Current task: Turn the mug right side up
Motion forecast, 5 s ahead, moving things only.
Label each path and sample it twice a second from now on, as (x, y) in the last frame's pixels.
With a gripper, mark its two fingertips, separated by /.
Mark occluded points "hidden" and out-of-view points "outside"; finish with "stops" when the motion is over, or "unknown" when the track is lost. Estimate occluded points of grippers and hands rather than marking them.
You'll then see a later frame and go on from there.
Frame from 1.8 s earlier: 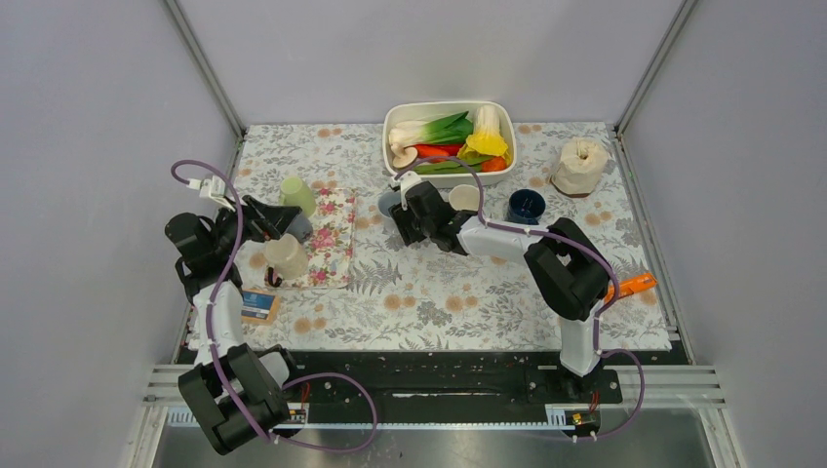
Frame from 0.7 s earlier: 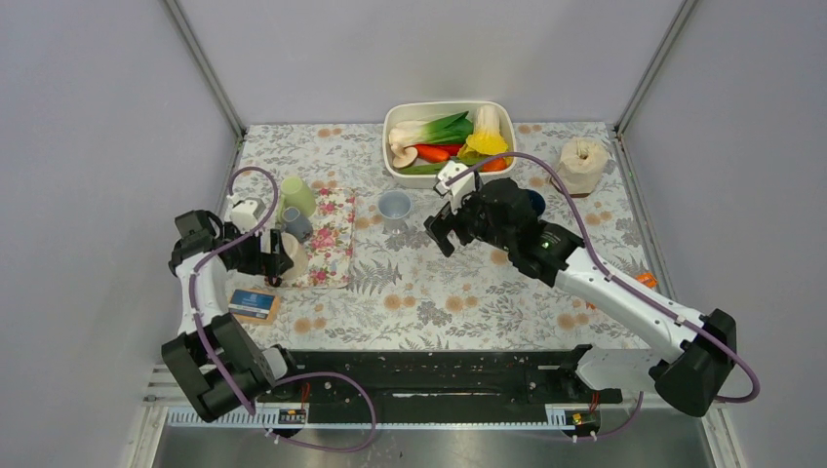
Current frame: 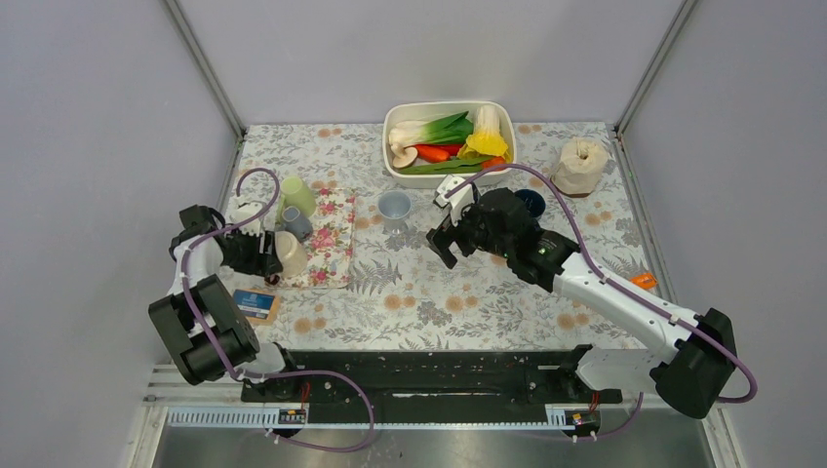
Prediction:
cream mug with black handle: (288, 255) (286, 251) (288, 256) (291, 233) (330, 180) (395, 138) (410, 143) (418, 147) stops
robot's left gripper: (263, 264)/(282, 267) (267, 267)/(274, 269) (272, 271)/(276, 272) (276, 251)/(280, 252) (320, 192)/(323, 194) (386, 156)/(387, 157) (399, 166)/(399, 166) (408, 171)/(408, 171) (412, 176)/(412, 176) (418, 178)/(417, 179) (418, 179)/(418, 180)
robot's right gripper: (430, 245)/(454, 214) (431, 245)/(455, 215) (431, 243)/(455, 213) (431, 244)/(455, 214) (432, 219)/(455, 194) (433, 185)/(445, 171) (428, 181)/(434, 175) (415, 185)/(417, 181) (417, 181)/(417, 179) (420, 178)/(420, 178) (424, 177)/(424, 177)

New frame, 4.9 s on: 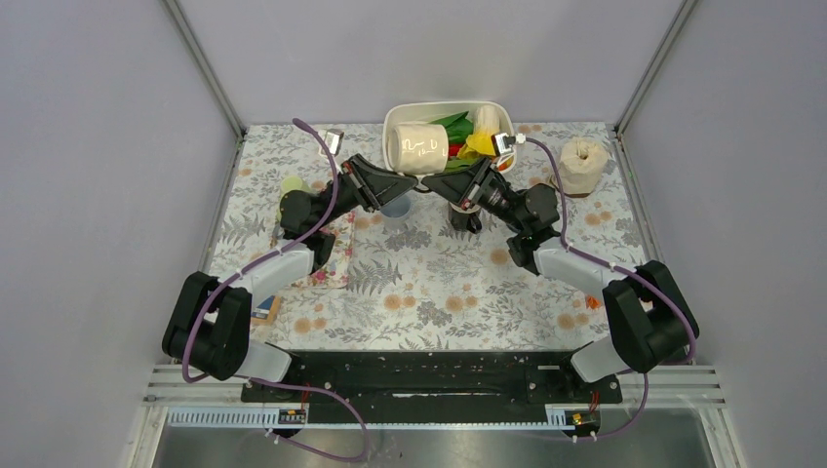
cream mug with black handle: (419, 149) (416, 154) (432, 154) (474, 162) (500, 239) (521, 260) (524, 258) stops
robot's left gripper: (418, 179)/(418, 180) (424, 187)/(425, 197) (424, 194)/(426, 204) (418, 186)/(417, 208) (360, 176)/(377, 202) (315, 199)/(340, 221) (313, 204)/(338, 225) (313, 204)/(338, 225) (313, 204)/(338, 225) (295, 210)/(326, 227) (278, 218)/(306, 239)
robot's right gripper: (424, 176)/(424, 177) (432, 175)/(433, 174) (445, 175)/(447, 172) (491, 185)/(496, 181) (515, 256)/(520, 251) (536, 275)/(541, 270) (539, 272)/(543, 267) (540, 271)/(544, 266) (536, 283)/(547, 268) (541, 266)/(565, 236) (529, 244)/(557, 212)

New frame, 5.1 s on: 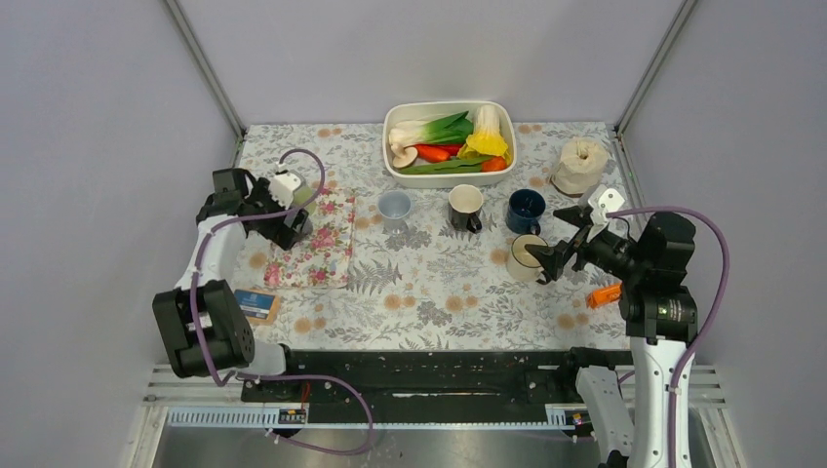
grey-blue printed mug: (296, 222) (297, 222) (302, 225) (304, 225) (302, 222) (302, 221) (312, 207) (361, 174) (411, 142) (427, 148) (431, 150)
robot's left gripper: (276, 215)/(302, 236) (282, 215)/(302, 234) (287, 223)/(302, 238) (288, 224)/(297, 231) (286, 222)/(293, 226) (290, 225)/(293, 227) (299, 213)/(303, 215) (364, 140)/(366, 143) (409, 155)/(408, 155) (420, 165)/(420, 165) (428, 170)/(428, 170)
robot's right gripper: (526, 244)/(553, 212) (520, 248)/(545, 218) (518, 246)/(542, 217) (517, 247)/(540, 217) (516, 249)/(538, 219) (516, 249)/(537, 219) (512, 243)/(530, 214) (481, 198)/(491, 176) (447, 173)/(454, 161) (428, 179)/(432, 171) (430, 174)/(431, 172)

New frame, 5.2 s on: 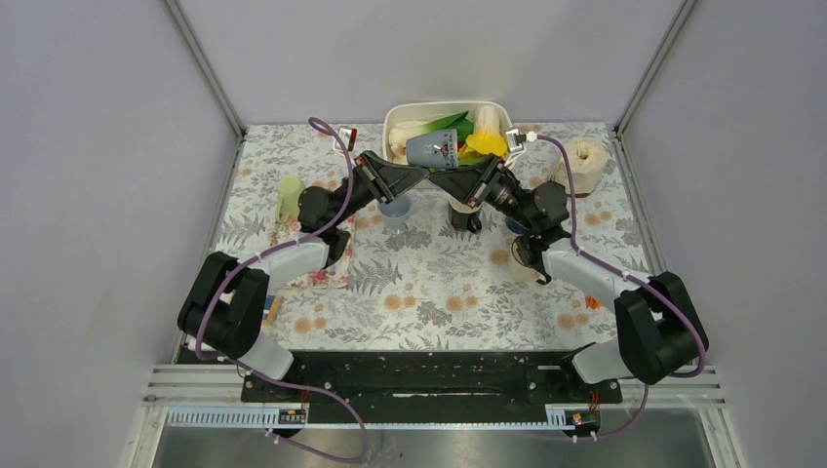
grey-blue printed mug: (433, 150) (443, 147) (455, 163) (471, 209) (476, 245) (472, 256) stops
robot's left gripper: (430, 170)/(430, 170) (435, 172)/(431, 176) (405, 158)/(408, 163) (314, 155)/(339, 157) (275, 198)/(305, 197) (273, 203)/(305, 204) (274, 203)/(305, 204) (274, 203)/(305, 204) (268, 205)/(301, 208) (261, 199)/(289, 209) (268, 201)/(285, 209)
robot's right gripper: (431, 173)/(431, 173) (442, 170)/(443, 169) (453, 179)/(456, 177) (478, 230)/(482, 226) (483, 264)/(487, 260) (484, 273)/(488, 269) (482, 274)/(486, 270) (479, 275)/(487, 265) (476, 266)/(499, 236) (475, 257)/(497, 222) (475, 263)/(496, 228)

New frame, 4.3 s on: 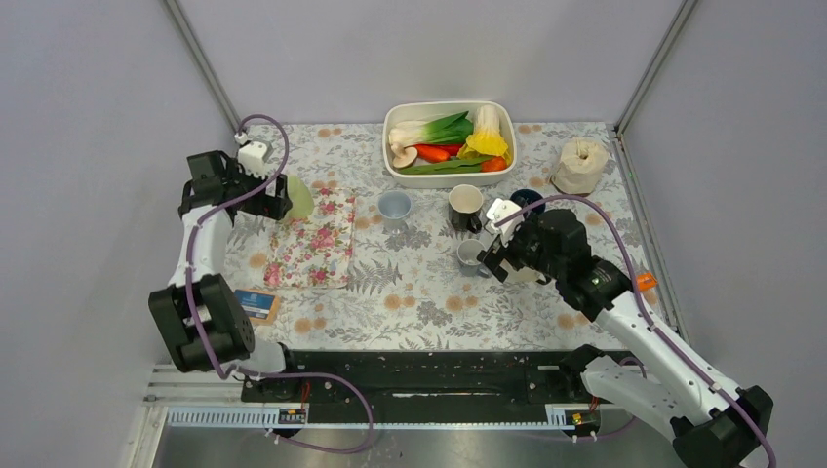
light green mug: (297, 197) (297, 197) (297, 197) (297, 197) (297, 197) (297, 197) (297, 185) (302, 183) (326, 196) (371, 191) (404, 198)
robot's left gripper: (259, 193)/(291, 204) (267, 204)/(286, 211) (272, 205)/(285, 210) (275, 201)/(284, 205) (279, 205)/(285, 208) (281, 205)/(284, 207) (287, 192)/(290, 193) (299, 161)/(301, 162) (315, 190)/(317, 190) (365, 161)/(365, 161) (393, 190)/(391, 191)
robot's right gripper: (479, 255)/(502, 221) (474, 261)/(495, 226) (479, 260)/(501, 226) (480, 259)/(503, 225) (480, 260)/(503, 226) (479, 261)/(501, 227) (475, 259)/(497, 226) (471, 244)/(494, 212) (463, 250)/(483, 220) (436, 228)/(450, 202) (432, 229)/(441, 194)

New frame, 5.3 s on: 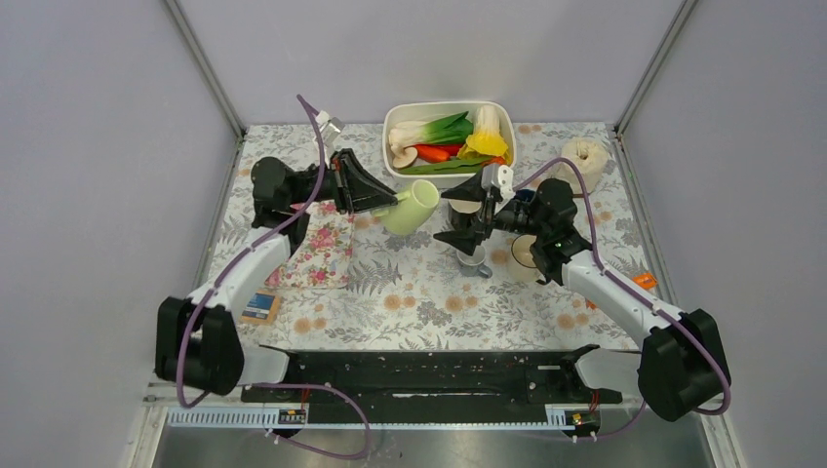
light green mug: (410, 208) (413, 228) (420, 242) (420, 248) (417, 256) (415, 260) (409, 277) (407, 285) (402, 286) (403, 281) (404, 276)
robot's left gripper: (399, 196)/(398, 198) (409, 220)/(410, 222) (416, 233)/(417, 236) (418, 238)/(418, 240) (418, 244)/(419, 247) (418, 247)/(418, 249) (411, 247)/(413, 264) (399, 254)/(402, 282) (357, 238)/(369, 266) (345, 246)/(357, 275) (346, 251)/(356, 280)
robot's right gripper: (434, 234)/(441, 195) (440, 253)/(442, 212) (440, 263)/(442, 221) (433, 267)/(432, 226) (422, 276)/(419, 238) (422, 277)/(420, 242) (419, 292)/(416, 259) (419, 303)/(417, 272) (412, 299)/(412, 268) stops

